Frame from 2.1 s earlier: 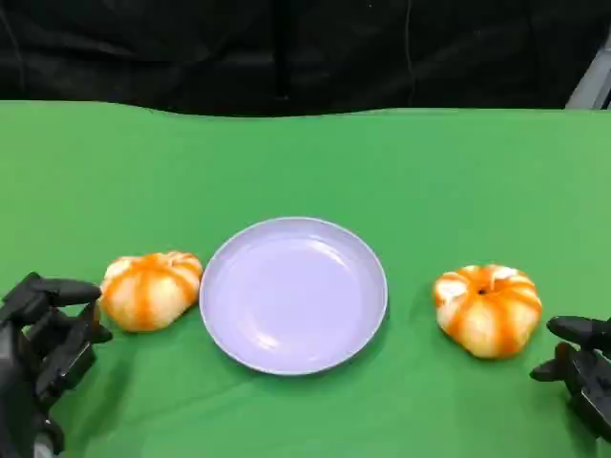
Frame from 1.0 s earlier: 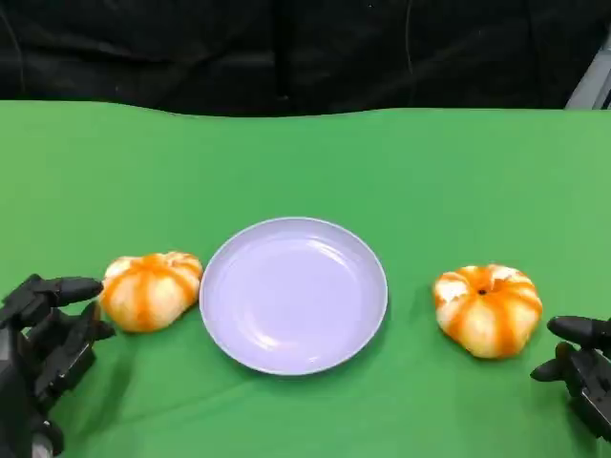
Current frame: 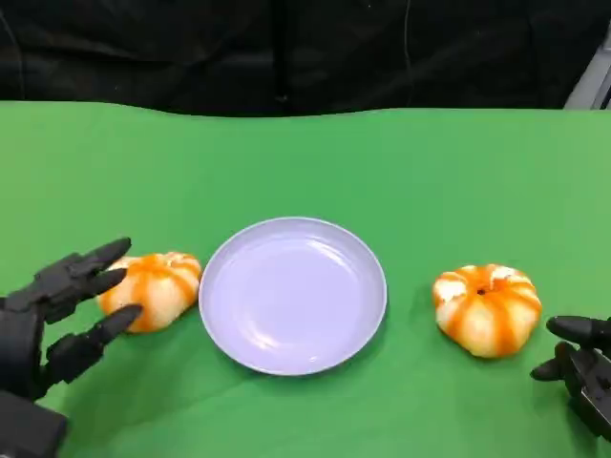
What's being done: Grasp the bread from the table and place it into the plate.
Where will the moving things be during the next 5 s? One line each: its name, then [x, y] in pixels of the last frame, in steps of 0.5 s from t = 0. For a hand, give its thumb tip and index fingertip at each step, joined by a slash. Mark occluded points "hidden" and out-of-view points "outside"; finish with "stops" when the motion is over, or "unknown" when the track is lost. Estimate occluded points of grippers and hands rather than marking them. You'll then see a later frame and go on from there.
orange striped bread roll: [151, 291] [151, 291] [151, 291] [151, 291] [151, 291] [151, 291] [151, 291] [150, 290] [143, 286] [138, 273] [145, 250]
left robot hand: [141, 308]/[130, 242] [155, 317]/[151, 247] [167, 325]/[169, 252] [170, 330]/[172, 256] [173, 335]/[176, 259] [174, 337]/[178, 263] [163, 331]/[177, 264] [154, 326]/[175, 267] [152, 324]/[167, 277] [149, 317]/[159, 268] [155, 297]/[166, 249]

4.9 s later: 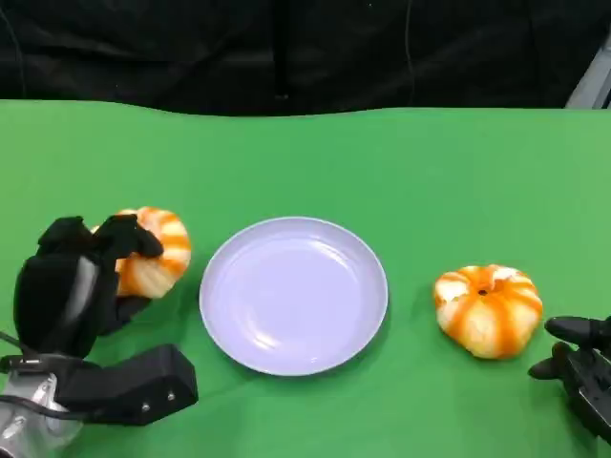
orange striped bread roll: [139, 253] [165, 237] [208, 225] [261, 253] [275, 262] [301, 288] [300, 290] [299, 299] [297, 301] [292, 295] [295, 306]
left robot hand: [151, 300]/[161, 252] [174, 287]/[187, 239] [207, 278]/[228, 229] [254, 305]/[281, 257] [265, 313]/[296, 264] [290, 336]/[323, 287] [289, 339]/[322, 290] [290, 346]/[322, 295] [288, 346]/[320, 294] [293, 326]/[313, 263] [306, 324]/[316, 238]

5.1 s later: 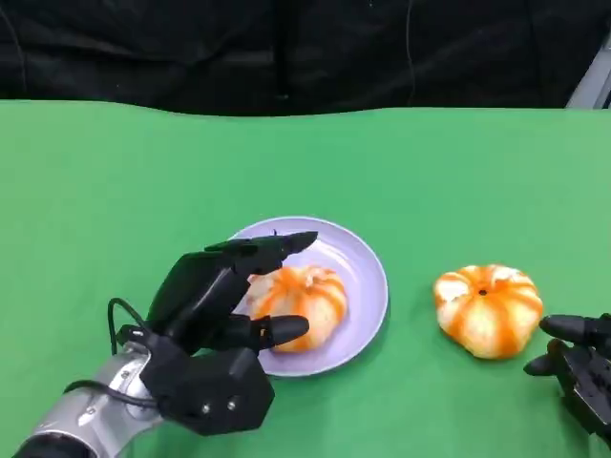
left robot hand: [308, 324]/[317, 234] [286, 297]/[285, 190] [253, 265]/[248, 164] [174, 244]/[156, 156] [113, 245]/[86, 170] [109, 255]/[76, 192] [114, 270]/[80, 209] [120, 285]/[84, 226] [119, 297]/[90, 240] [109, 305]/[99, 252] [84, 302]/[104, 288]

